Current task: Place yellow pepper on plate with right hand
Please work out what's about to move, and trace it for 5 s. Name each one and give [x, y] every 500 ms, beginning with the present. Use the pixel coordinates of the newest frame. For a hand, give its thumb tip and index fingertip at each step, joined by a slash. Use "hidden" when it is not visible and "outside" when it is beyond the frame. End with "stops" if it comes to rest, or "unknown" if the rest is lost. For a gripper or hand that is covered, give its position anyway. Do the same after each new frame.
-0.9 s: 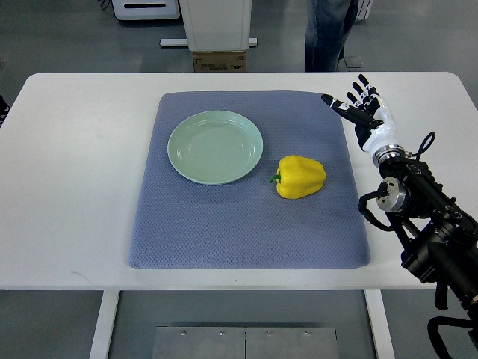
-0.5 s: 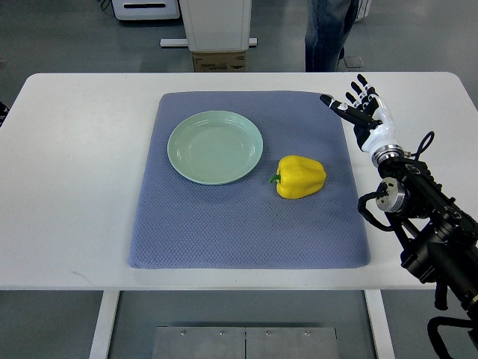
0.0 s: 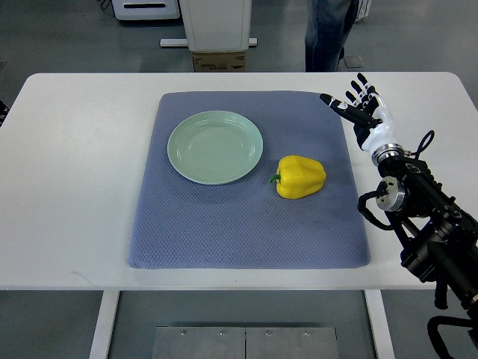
yellow bell pepper: [300, 177] [300, 177] [300, 177] [300, 177] [300, 177] [300, 177] [300, 177] [300, 177] [303, 169] [278, 138] [249, 127]
right robot hand: [321, 96]/[359, 74] [323, 91]/[362, 68] [320, 95]/[355, 64] [313, 105]/[339, 61] [303, 137]/[313, 84] [292, 175]/[284, 114] [290, 186]/[279, 127] [290, 192]/[278, 139] [291, 182]/[282, 143] [264, 148]/[260, 115] [233, 136]/[232, 104]

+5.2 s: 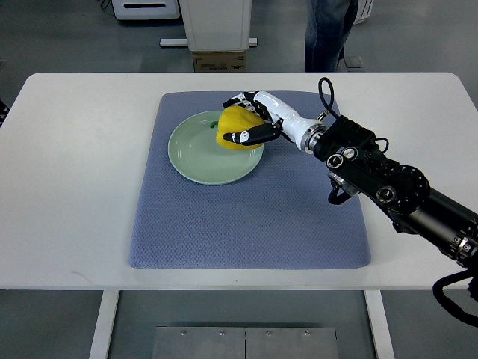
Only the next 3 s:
yellow bell pepper: [240, 128] [234, 148] [224, 157] stops
right robot hand: [224, 137]/[223, 105] [218, 157]/[215, 126] [214, 168]/[213, 110] [223, 143]/[232, 80] [267, 116]/[296, 70] [310, 110]/[348, 82] [334, 100]/[372, 82]

